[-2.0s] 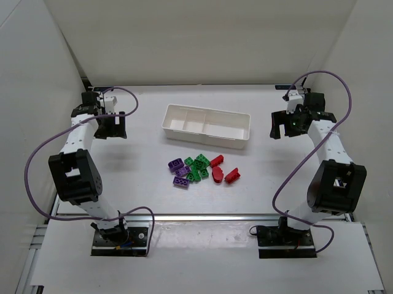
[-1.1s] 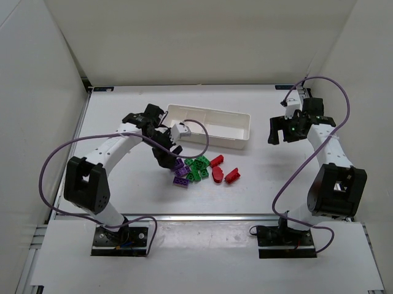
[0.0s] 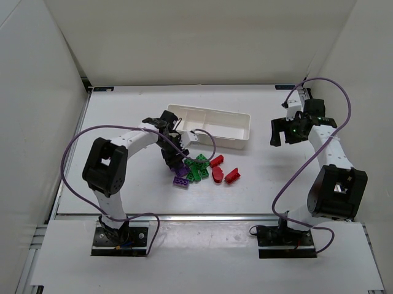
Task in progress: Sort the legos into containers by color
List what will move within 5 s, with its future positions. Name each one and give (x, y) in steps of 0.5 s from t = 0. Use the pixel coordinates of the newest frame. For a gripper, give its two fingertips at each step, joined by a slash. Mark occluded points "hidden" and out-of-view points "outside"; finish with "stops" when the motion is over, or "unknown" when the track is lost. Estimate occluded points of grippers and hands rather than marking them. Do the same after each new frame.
purple rounded brick: (176, 165) (176, 150) (168, 111) (171, 112) (176, 123) stops
red curved brick: (232, 175) (232, 175) (232, 175) (232, 175) (232, 175) (232, 175) (232, 175) (232, 175) (232, 175) hidden (229, 108)
robot's left gripper: (175, 159)/(178, 168) (174, 151)/(176, 156) (166, 106)/(171, 110) (168, 110)/(173, 112) (168, 114)/(178, 118) (161, 97)/(173, 102) (147, 105)/(160, 108) (142, 110)/(155, 112) (141, 110)/(155, 112) (143, 110)/(157, 112) (147, 109)/(161, 112)
robot's right gripper: (272, 143)/(290, 139) (271, 143)/(290, 139) (267, 139)/(283, 135) (252, 137)/(265, 127) (243, 147)/(252, 132) (243, 169)/(241, 151) (237, 181)/(228, 164) (232, 183)/(225, 171) (231, 182)/(227, 177) (229, 174)/(228, 171) (220, 106)/(222, 103)

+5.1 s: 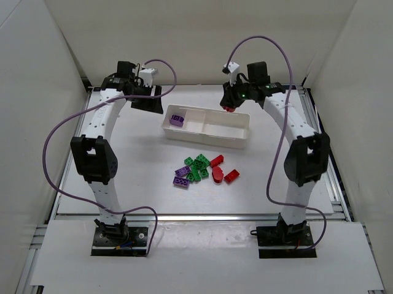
purple flat brick: (183, 171) (183, 171) (183, 171) (183, 171) hidden hidden hidden (172, 114) (170, 110) (172, 115) (174, 122)
red curved brick: (229, 108) (229, 123) (224, 132) stops
robot's left gripper: (149, 110)/(162, 112) (162, 131)/(172, 138) (169, 161)/(175, 173) (181, 159)/(186, 170) (183, 162)/(187, 173) (181, 169)/(184, 175) (181, 146)/(184, 152) (177, 110)/(183, 113) (168, 111)/(174, 112) stops
robot's right gripper: (221, 104)/(223, 102) (221, 121)/(227, 118) (223, 125)/(234, 118) (235, 129)/(246, 121) (246, 129)/(258, 122) (250, 131)/(261, 123) (248, 161)/(252, 146) (244, 179)/(240, 161) (243, 174)/(238, 157) (244, 177)/(237, 159) (238, 182)/(230, 166)

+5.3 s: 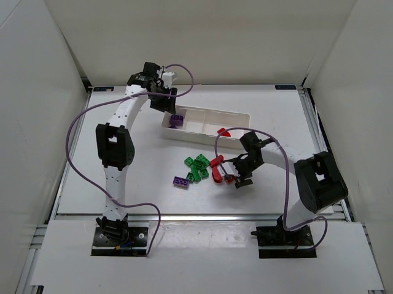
purple rectangular brick: (181, 182) (181, 182) (181, 182) (181, 182) (181, 182) (181, 182) (181, 182) hidden hidden (173, 120) (174, 119)
red rectangular brick: (232, 176) (228, 161) (224, 143) (222, 129) (224, 132) stops
robot's left gripper: (165, 111)/(175, 113) (161, 113)/(171, 115) (154, 114)/(165, 117) (158, 126)/(168, 130) (167, 159)/(172, 167) (176, 174)/(177, 185) (183, 173)/(183, 185) (185, 177)/(184, 184) (181, 162)/(182, 169) (171, 111)/(176, 116) (172, 113)/(177, 116)
robot's right gripper: (236, 186)/(228, 172) (232, 181)/(229, 175) (219, 138)/(219, 131) (219, 131)/(220, 125) (220, 134)/(223, 122) (229, 127)/(235, 114) (241, 122)/(249, 110) (244, 125)/(253, 113) (239, 138)/(246, 127) (223, 162)/(231, 153) (222, 161)/(232, 153)

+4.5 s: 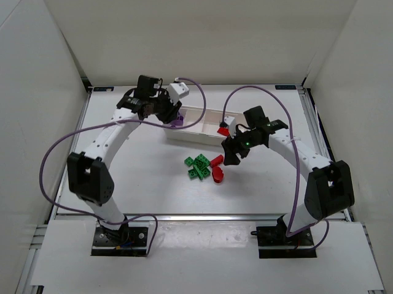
red oval flower brick: (217, 175) (217, 175) (217, 175) (217, 175) (217, 175) (223, 158) (229, 139) (235, 124) (236, 128) stops
robot's left gripper: (172, 112)/(177, 118) (171, 114)/(177, 118) (167, 109)/(179, 115) (165, 107)/(178, 114) (158, 107)/(172, 113) (156, 110)/(170, 117) (163, 111)/(178, 119) (176, 118)/(187, 128) (174, 142)/(183, 152) (179, 155)/(186, 167) (184, 155)/(191, 166)
robot's right gripper: (224, 163)/(231, 153) (222, 160)/(233, 152) (218, 174)/(227, 165) (215, 178)/(225, 169) (213, 177)/(224, 170) (214, 175)/(221, 170) (221, 157)/(227, 150) (233, 127)/(241, 123) (227, 127)/(239, 119) (231, 127)/(242, 115) (234, 147)/(242, 132)

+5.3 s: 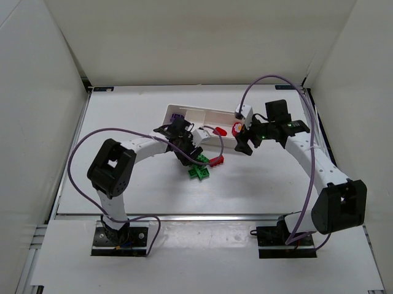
red narrow brick: (216, 161) (216, 161) (216, 161) (216, 161) (216, 161) (216, 161) (216, 161) (216, 161) (216, 155) (218, 135) (222, 115)
robot's left gripper: (187, 154)/(193, 163) (189, 158)/(192, 164) (186, 143)/(190, 149) (193, 107)/(197, 111) (194, 121)/(198, 123) (193, 122)/(197, 124) (189, 117)/(200, 122) (188, 104)/(199, 110) (180, 98)/(192, 104) (177, 110)/(191, 117) (175, 126)/(185, 137)
robot's right gripper: (235, 148)/(243, 133) (236, 149)/(244, 134) (232, 157)/(236, 140) (218, 163)/(218, 146) (216, 160)/(215, 143) (216, 166)/(213, 149) (215, 167)/(212, 151) (214, 162)/(213, 159) (217, 164)/(216, 159) (215, 127)/(216, 122) (219, 116)/(221, 112)

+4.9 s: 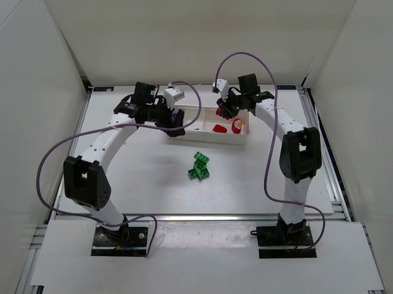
red narrow brick: (222, 113) (226, 124) (234, 131) (234, 131) (234, 131) (234, 131) (234, 131) (234, 131) (234, 131) hidden hidden
small green square brick: (193, 174) (193, 174) (193, 174) hidden hidden hidden hidden hidden (193, 123) (192, 120) (192, 120)
robot's left gripper: (174, 123)/(185, 133) (180, 147)/(188, 160) (188, 160)/(194, 176) (188, 168)/(194, 183) (191, 170)/(196, 180) (191, 174)/(194, 180) (195, 136)/(199, 143) (192, 118)/(197, 122) (190, 111)/(202, 120) (152, 94)/(169, 98) (134, 109)/(152, 111)
robot's right gripper: (220, 114)/(222, 110) (219, 126)/(225, 116) (227, 118)/(236, 108) (244, 120)/(254, 112) (247, 123)/(257, 115) (246, 123)/(256, 116) (245, 123)/(254, 116) (246, 123)/(255, 115) (244, 131)/(251, 122) (210, 159)/(215, 149) (194, 173)/(201, 166)

